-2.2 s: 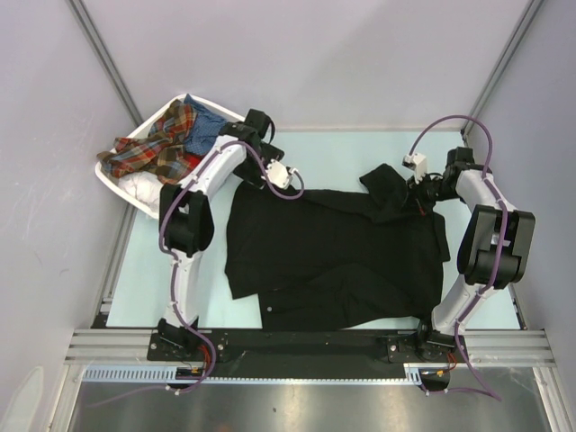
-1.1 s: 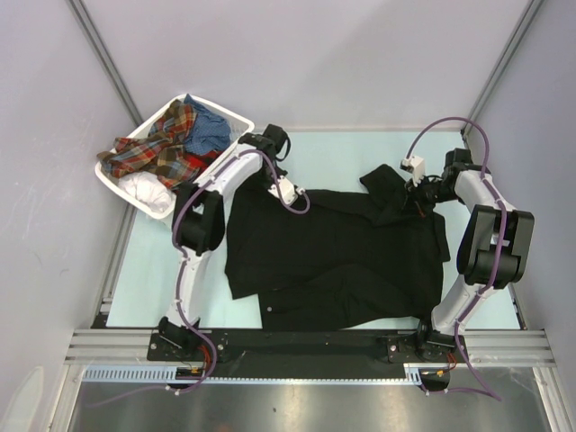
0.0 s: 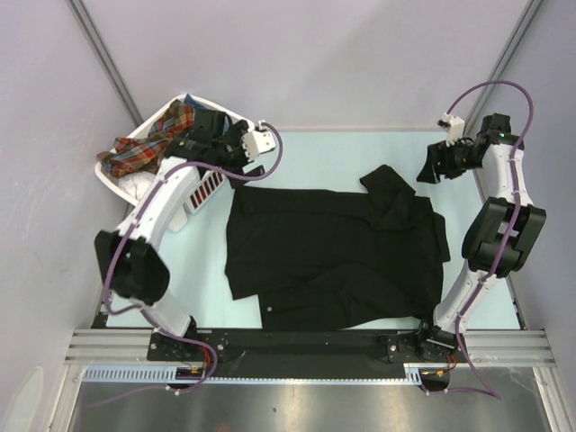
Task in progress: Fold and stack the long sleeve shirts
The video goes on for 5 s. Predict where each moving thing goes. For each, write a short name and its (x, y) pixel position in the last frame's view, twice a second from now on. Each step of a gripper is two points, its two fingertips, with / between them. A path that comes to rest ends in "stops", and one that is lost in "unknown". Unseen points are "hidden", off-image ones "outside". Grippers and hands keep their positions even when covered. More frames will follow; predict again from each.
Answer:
robot's left gripper: (243, 149)/(253, 178) (255, 154)/(269, 176) (255, 166)/(267, 187) (247, 150)/(262, 174) (229, 158)/(249, 188) (244, 208)/(254, 240) (241, 222)/(256, 250) (238, 216)/(254, 244) (238, 209)/(256, 236) stops
robot's right gripper: (417, 179)/(433, 173) (393, 181)/(409, 179) (379, 177)/(395, 174) (380, 170)/(380, 170) (364, 248)/(371, 234) (364, 278)/(371, 256) (357, 287)/(363, 273) (361, 233)/(361, 233) (364, 266)/(377, 251) (360, 287)/(371, 280) (362, 263)/(362, 263)

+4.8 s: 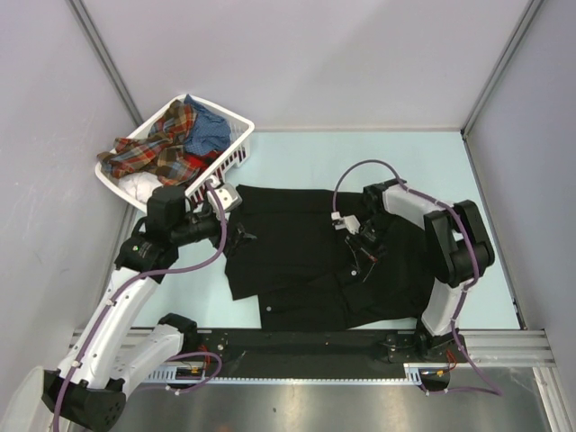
robot's left gripper: (238, 209)/(256, 237) (242, 208)/(257, 239) (270, 212)/(277, 249) (336, 221)/(332, 260) (362, 231)/(359, 256) (360, 252)/(360, 252) (356, 226)/(356, 226) (353, 223)/(353, 223) (328, 209)/(338, 241) (348, 220)/(348, 260) (364, 286)/(364, 286)
robot's right gripper: (362, 280)/(362, 279) (360, 248)/(360, 248) (367, 244)/(367, 244) (361, 257)/(361, 257) (357, 257)/(357, 257) (371, 245)/(385, 207) (400, 207)/(425, 191) (375, 221)/(385, 207) (374, 221)/(374, 221) (372, 256)/(372, 256) (375, 270)/(381, 251)

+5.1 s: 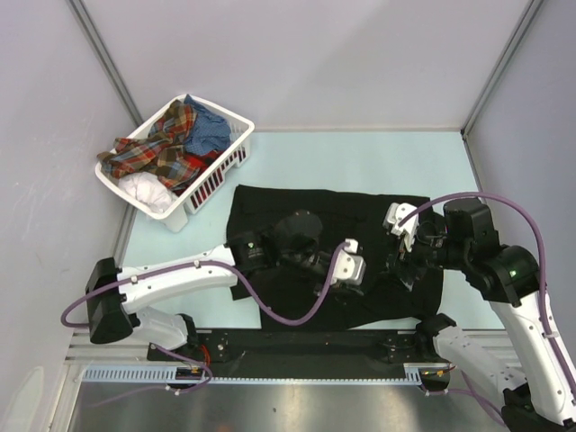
black long sleeve shirt: (336, 257) (336, 258) (336, 257) (336, 257) (336, 257) (336, 257) (336, 257) (336, 256) (338, 251) (346, 236) (346, 236)
robot's left gripper: (364, 294)/(364, 294) (349, 334)/(349, 334) (332, 216)/(332, 216) (282, 217)/(282, 217) (273, 209)/(273, 209) (254, 204)/(268, 214) (253, 176)/(263, 195) (247, 180)/(254, 196) (252, 185)/(252, 185) (255, 162)/(260, 171) (259, 211)/(266, 234)
robot's right gripper: (377, 272)/(386, 245) (397, 238)/(418, 214) (392, 209)/(411, 200) (394, 214)/(412, 210) (401, 217)/(419, 214) (408, 204)/(425, 197) (404, 202)/(418, 189) (410, 202)/(416, 195) (415, 192)/(415, 192) (415, 178)/(432, 164) (425, 239)/(439, 218)

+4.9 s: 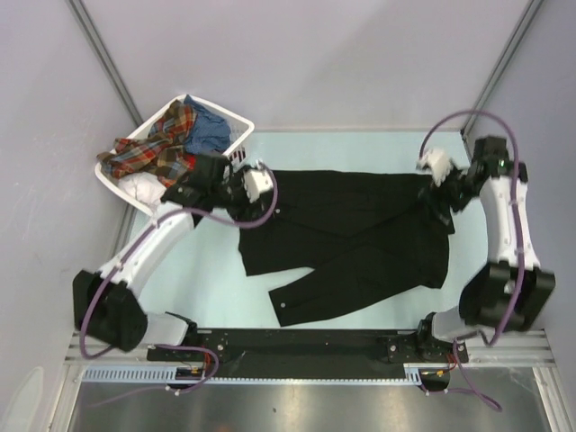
black long sleeve shirt: (346, 236) (346, 236) (346, 233) (345, 225) (345, 224) (345, 223) (345, 237) (346, 239) (346, 240) (337, 244) (337, 233)
robot's left gripper: (253, 192)/(261, 215) (290, 284)/(287, 312) (295, 302)/(295, 302) (308, 231)/(308, 231) (313, 202)/(313, 202) (305, 211)/(305, 211) (276, 318)/(271, 329) (255, 275)/(255, 288) (259, 264)/(259, 264) (243, 272)/(243, 272) (245, 241)/(245, 241)
robot's right gripper: (430, 218)/(445, 197) (419, 289)/(433, 269) (419, 281)/(435, 259) (411, 273)/(423, 248) (399, 285)/(406, 259) (407, 252)/(407, 252) (407, 279)/(407, 279) (407, 291)/(407, 291) (411, 282)/(411, 282) (416, 266)/(416, 266) (404, 216)/(404, 216)

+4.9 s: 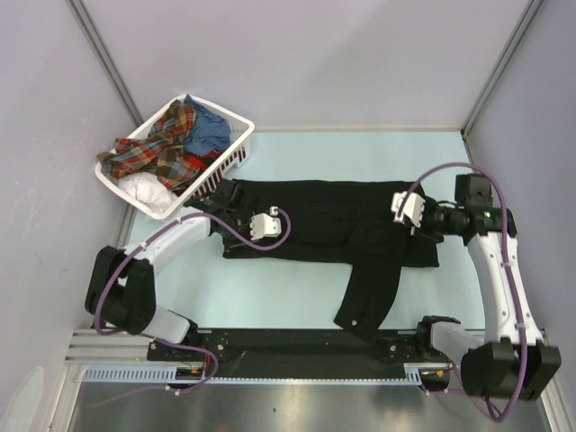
black long sleeve shirt: (337, 234) (335, 228) (334, 227) (334, 227) (334, 227) (334, 227) (331, 221) stops
robot's left gripper: (245, 245)/(245, 245) (245, 233)/(245, 233) (244, 231)/(244, 231) (231, 206)/(239, 220) (250, 214)/(259, 233) (243, 213)/(256, 236) (233, 210)/(248, 232) (228, 209)/(245, 229) (217, 206)/(236, 223) (223, 202)/(241, 218) (279, 183)/(278, 218)
robot's right gripper: (409, 223)/(409, 223) (396, 195)/(396, 195) (389, 191)/(389, 191) (401, 206)/(409, 181) (392, 250)/(396, 227) (374, 300)/(371, 277) (368, 283)/(368, 283) (359, 185)/(359, 185) (329, 168)/(329, 168) (310, 184)/(310, 184) (318, 203)/(318, 203)

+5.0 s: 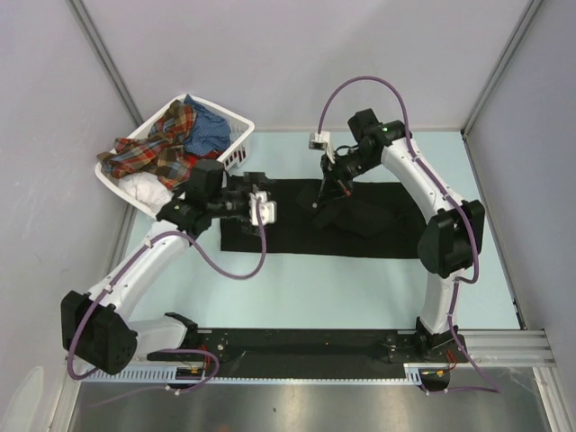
black long sleeve shirt: (330, 218) (330, 218) (330, 218) (331, 206) (331, 206) (331, 207) (331, 209) (330, 211) (330, 218) stops
robot's left gripper: (275, 184)/(276, 218) (311, 204)/(301, 226) (321, 201)/(321, 201) (328, 99)/(328, 99) (325, 114)/(325, 114) (317, 114)/(317, 114) (320, 127)/(320, 127) (312, 133)/(312, 133) (284, 214)/(284, 214) (268, 213)/(264, 221) (269, 193)/(272, 209)
robot's right gripper: (319, 201)/(319, 201) (316, 207)/(316, 207) (324, 200)/(325, 191) (409, 162)/(421, 155) (378, 217)/(383, 213) (384, 212)/(388, 211) (391, 209)/(393, 209) (390, 212)/(394, 212) (401, 212)/(410, 209) (391, 212)/(403, 206) (380, 204)/(393, 194)

